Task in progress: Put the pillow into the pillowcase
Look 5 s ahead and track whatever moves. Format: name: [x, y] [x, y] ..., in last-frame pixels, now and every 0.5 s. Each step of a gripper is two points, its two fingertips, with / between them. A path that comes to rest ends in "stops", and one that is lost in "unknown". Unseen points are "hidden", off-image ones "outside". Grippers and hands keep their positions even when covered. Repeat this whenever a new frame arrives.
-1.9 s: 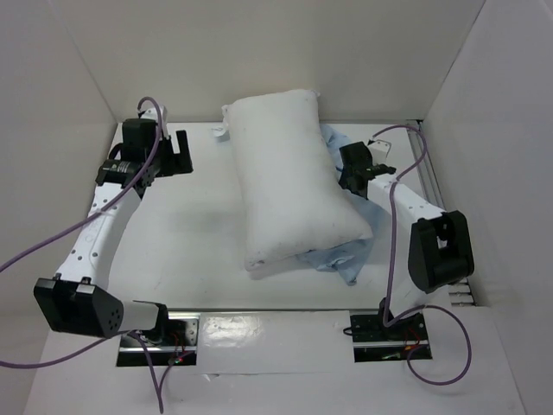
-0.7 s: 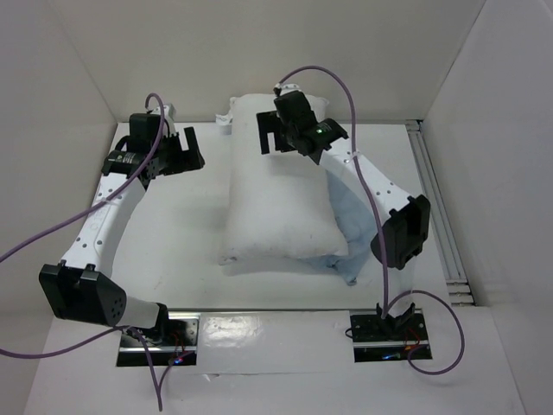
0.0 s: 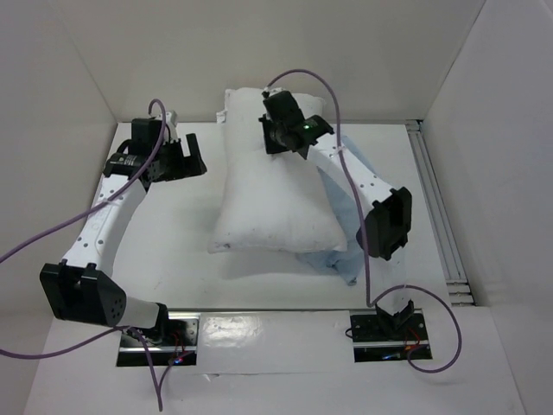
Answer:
white pillow: [274, 173] [336, 132] [354, 187] [363, 215] [363, 217] [359, 210] [359, 197] [358, 186] [380, 186] [389, 185] [389, 185]
light blue pillowcase: [340, 206] [335, 204] [328, 200] [321, 195] [314, 189] [286, 189] [254, 199] [225, 207] [223, 205] [222, 204] [216, 200]
robot's left gripper: [178, 174]/[205, 169] [203, 187]/[225, 181] [251, 198]/[273, 191] [276, 177]/[296, 170] [281, 175]/[281, 175] [201, 147]/[201, 147] [163, 150]/[163, 150] [164, 151]/[164, 151] [157, 142]/[157, 142] stops
robot's right gripper: [270, 145]/[270, 145] [347, 95]/[347, 95] [370, 176]/[370, 176] [361, 172]/[395, 172] [344, 178]/[376, 177] [345, 207]/[353, 208] [345, 159]/[376, 164] [282, 204]/[299, 203] [322, 199]/[346, 203] [283, 237]/[311, 234] [283, 252]/[289, 252]

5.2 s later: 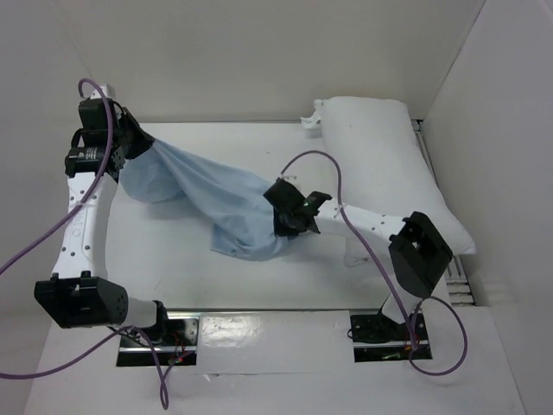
light blue pillowcase: [213, 198] [220, 141] [216, 165] [208, 176] [200, 186] [200, 186] [200, 186] [200, 186] [200, 185] [202, 175] [209, 168]
robot's left gripper: [151, 138]/[151, 138] [123, 99]/[123, 99] [107, 88]/[107, 88] [149, 128]/[149, 128] [160, 137]/[160, 137] [156, 134]/[156, 134] [156, 136]/[156, 136] [156, 136]/[156, 136] [156, 136]/[156, 136] [160, 101]/[160, 101] [172, 121]/[172, 121]
robot's right gripper: [280, 231]/[280, 231] [323, 103]/[323, 103] [320, 104]/[320, 104] [282, 138]/[305, 137] [238, 205]/[257, 198] [260, 231]/[280, 223] [239, 220]/[257, 213] [251, 223]/[251, 223] [258, 205]/[258, 205] [267, 125]/[267, 125] [231, 188]/[253, 180]

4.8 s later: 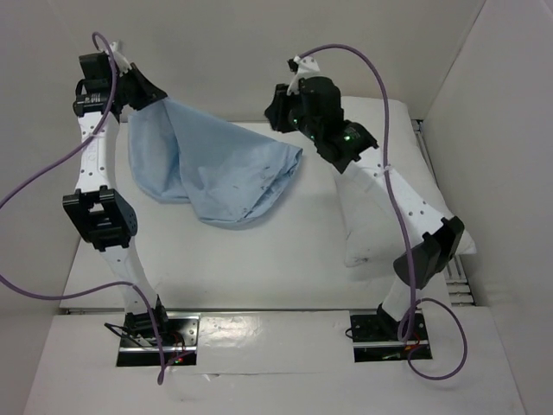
white pillow: [389, 185] [389, 185] [389, 185] [389, 185] [389, 185] [389, 185] [389, 185] [389, 185] [389, 185] [386, 185] [386, 198]
light blue pillowcase: [207, 164] [212, 174] [211, 175] [206, 163] [219, 186] [226, 200] stops
robot's left gripper: [165, 95]/[165, 95] [173, 134]/[173, 134] [169, 130]/[169, 130] [169, 112]/[169, 112] [145, 109]/[146, 109] [163, 152]/[180, 144] [255, 219]/[274, 223] [264, 221]/[277, 226] [263, 215]/[263, 215] [228, 178]/[228, 178] [223, 191]/[223, 191]
robot's right gripper: [263, 115]/[272, 113] [232, 220]/[253, 211] [236, 215]/[238, 214] [243, 153]/[243, 153] [267, 162]/[267, 162] [267, 237]/[287, 227] [307, 187]/[332, 190] [328, 179]/[352, 185] [326, 184]/[350, 189] [329, 152]/[356, 156] [343, 176]/[343, 176]

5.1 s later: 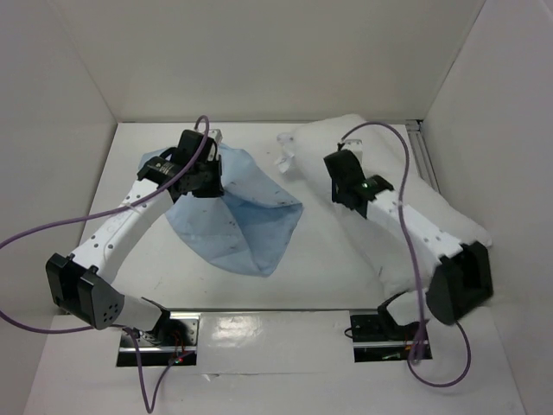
white pillow: [386, 203] [354, 210] [359, 201] [366, 186] [362, 188] [351, 194] [350, 197] [350, 198] [347, 208] [334, 230] [331, 232]
light blue pillowcase: [226, 204] [225, 204] [225, 204] [225, 203] [223, 205] [218, 209] [218, 212] [217, 214] [214, 213] [211, 212] [211, 210]
robot's left gripper: [222, 192]/[222, 192] [219, 195]/[219, 195] [220, 196]/[220, 196] [219, 193]/[219, 193] [215, 191]/[215, 191] [204, 190]/[204, 190] [201, 194]/[201, 194] [196, 193]/[196, 193] [193, 179]/[193, 179] [187, 178]/[187, 178] [183, 182]/[183, 182]
robot's right gripper: [344, 192]/[344, 192] [325, 208]/[343, 210] [337, 213]/[362, 219] [346, 172]/[377, 178] [346, 170]/[346, 170] [315, 183]/[340, 188] [258, 173]/[286, 173] [285, 166]/[285, 166] [286, 198]/[286, 198] [275, 237]/[275, 237] [268, 236]/[268, 236]

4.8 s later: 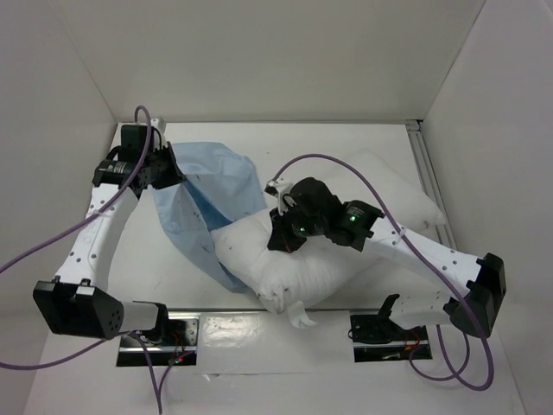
white pillow: [328, 234] [336, 228] [344, 221] [342, 224] [345, 224] [342, 211] [338, 202] [335, 196] [329, 189] [327, 193] [326, 197]
light blue pillowcase: [211, 211] [211, 208] [212, 205] [213, 205] [213, 205] [209, 202] [204, 195] [198, 193] [193, 193] [191, 201] [188, 207]
robot's left gripper: [184, 178]/[184, 178] [194, 193]/[194, 193] [209, 196]/[209, 196] [208, 194]/[208, 194] [206, 193]/[206, 193] [204, 204]/[204, 204] [211, 216]/[211, 216] [210, 236]/[210, 236] [213, 226]/[213, 226] [212, 205]/[230, 205] [206, 206]/[226, 203]
robot's right gripper: [270, 244]/[270, 244] [287, 208]/[287, 208] [281, 218]/[281, 218] [285, 237]/[285, 237] [291, 244]/[291, 244] [277, 202]/[277, 202] [271, 178]/[271, 178] [269, 174]/[269, 174] [254, 171]/[254, 171] [248, 198]/[248, 198] [249, 198]/[249, 198]

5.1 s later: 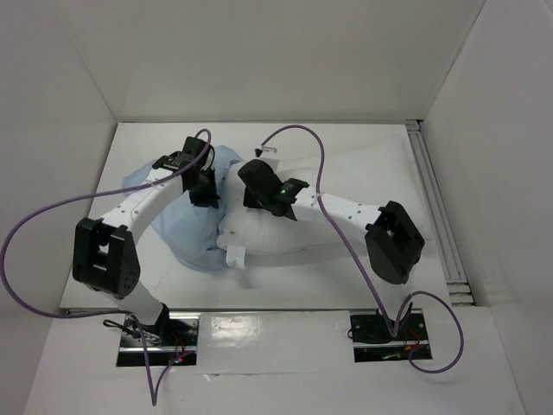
light blue pillowcase: [188, 207] [187, 205] [187, 202] [187, 200] [187, 199] [185, 193] [184, 191] [182, 203] [180, 207] [182, 205] [192, 194]
robot's left gripper: [215, 206]/[218, 206] [234, 158]/[234, 158] [213, 173]/[238, 169] [202, 236]/[222, 228] [220, 227]/[220, 227] [219, 243]/[219, 243] [219, 209]/[219, 209] [211, 201]/[228, 199] [209, 202]/[227, 198] [229, 167]/[229, 167] [264, 145]/[264, 145]
robot's right gripper: [249, 198]/[249, 198] [250, 197]/[250, 197] [252, 191]/[252, 191] [251, 191]/[251, 191] [251, 187]/[251, 187] [256, 168]/[256, 168] [250, 176]/[250, 176] [246, 190]/[246, 190] [245, 191]/[245, 191] [247, 192]/[247, 192] [252, 191]/[252, 191]

